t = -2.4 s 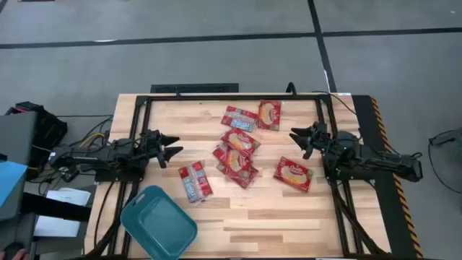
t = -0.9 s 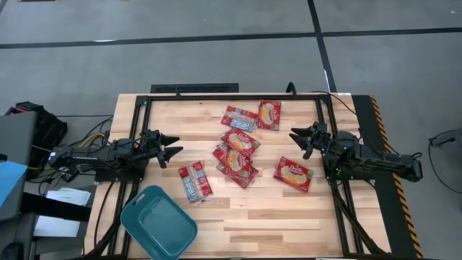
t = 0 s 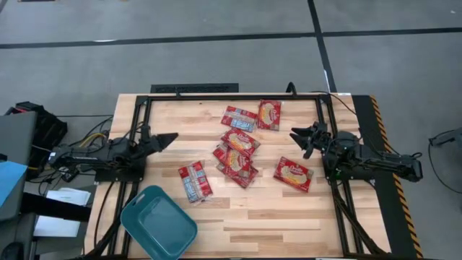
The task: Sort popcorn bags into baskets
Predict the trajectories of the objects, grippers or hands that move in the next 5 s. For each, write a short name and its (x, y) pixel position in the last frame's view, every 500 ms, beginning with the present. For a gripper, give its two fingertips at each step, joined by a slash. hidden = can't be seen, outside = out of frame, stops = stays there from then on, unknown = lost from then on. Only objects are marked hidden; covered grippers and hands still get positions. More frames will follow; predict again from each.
red popcorn bag: (293, 174) (293, 174) (293, 174) (293, 174) (293, 174) (293, 174) (292, 173) (277, 170) (246, 178) (201, 197) (172, 214)
robot's left gripper: (178, 133)/(177, 133) (169, 121)/(165, 121) (168, 112)/(165, 115) (173, 117)/(174, 122) (174, 120)/(176, 124) (175, 123)/(178, 127) (175, 124)/(178, 129) (175, 124)/(178, 129) (176, 128)/(179, 133) (175, 130)/(179, 135) (173, 133)/(179, 139)
robot's right gripper: (289, 133)/(291, 128) (296, 126)/(295, 124) (302, 140)/(306, 131) (300, 164)/(305, 151) (292, 166)/(299, 153) (292, 170)/(297, 159) (292, 165)/(292, 165) (278, 160)/(278, 159) (247, 168)/(247, 168) (200, 188)/(200, 188) (170, 204)/(170, 204)

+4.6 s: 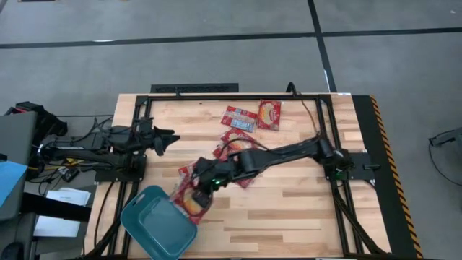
red popcorn bag: (191, 201) (167, 217) stops
red popcorn bag with blue label: (196, 181) (196, 181) (196, 181) (196, 181) (196, 181) (196, 182) (195, 183) (198, 185) (188, 173) (167, 204) (166, 224)
robot's right gripper: (192, 190)/(192, 190) (171, 208)/(171, 207) (173, 215)/(175, 212) (191, 185)/(197, 179) (197, 182)/(207, 173) (197, 181)/(207, 172) (202, 183)/(206, 180) (204, 180)/(204, 180) (196, 172)/(197, 172) (177, 200)/(177, 200) (173, 217)/(173, 217)

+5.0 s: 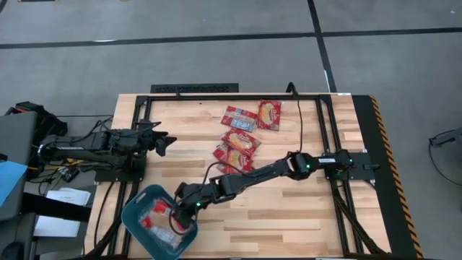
red popcorn bag: (238, 161) (238, 161) (238, 161) (238, 161) (238, 161) (238, 161) (238, 161) (235, 162) (228, 162) (219, 164) (201, 176)
robot's right gripper: (173, 217)/(173, 217) (173, 215)/(175, 211) (202, 187)/(205, 181) (237, 175)/(241, 163) (240, 183)/(245, 169) (250, 173)/(261, 165) (243, 173)/(254, 168) (235, 174)/(245, 170) (238, 171)/(238, 171) (221, 178)/(221, 178) (209, 188)/(209, 188)

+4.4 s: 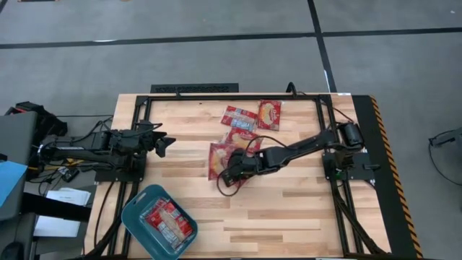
red popcorn bag: (222, 162) (205, 174) (187, 186) (170, 198) (170, 211) (170, 224) (170, 229) stops
robot's right gripper: (227, 176)/(228, 175) (210, 185)/(210, 185) (206, 196)/(206, 196) (185, 208)/(185, 207) (179, 219)/(179, 218) (181, 220)/(182, 218) (188, 205)/(191, 197) (238, 152)/(243, 142) (249, 159)/(254, 146) (252, 155)/(258, 144) (254, 149)/(254, 149)

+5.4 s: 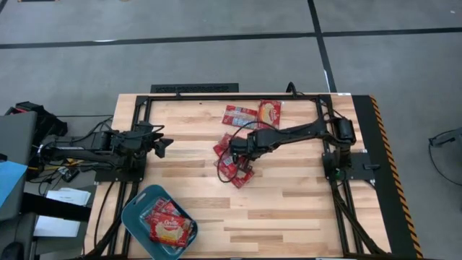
red popcorn bag: (237, 148) (212, 167) (187, 186) (162, 205) (160, 222) (165, 216) stops
robot's right gripper: (247, 153)/(247, 153) (218, 167)/(218, 167) (196, 195)/(196, 195) (171, 226)/(171, 226) (169, 233)/(169, 233) (172, 223)/(174, 218) (194, 212)/(197, 204) (237, 165)/(242, 153) (233, 160)/(241, 149) (228, 169)/(236, 158) (234, 165)/(236, 162)

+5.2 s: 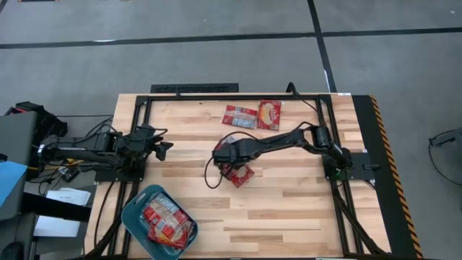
red popcorn bag: (230, 154) (206, 158) (170, 194) (152, 219) (157, 222) (157, 227) stops
robot's right gripper: (235, 163)/(235, 163) (212, 168)/(212, 168) (178, 205)/(178, 205) (161, 225)/(161, 225) (168, 221)/(169, 220) (173, 217)/(175, 215) (202, 183)/(204, 178) (241, 166)/(247, 154) (242, 170)/(250, 159) (240, 174)/(246, 167) (238, 171)/(238, 171)

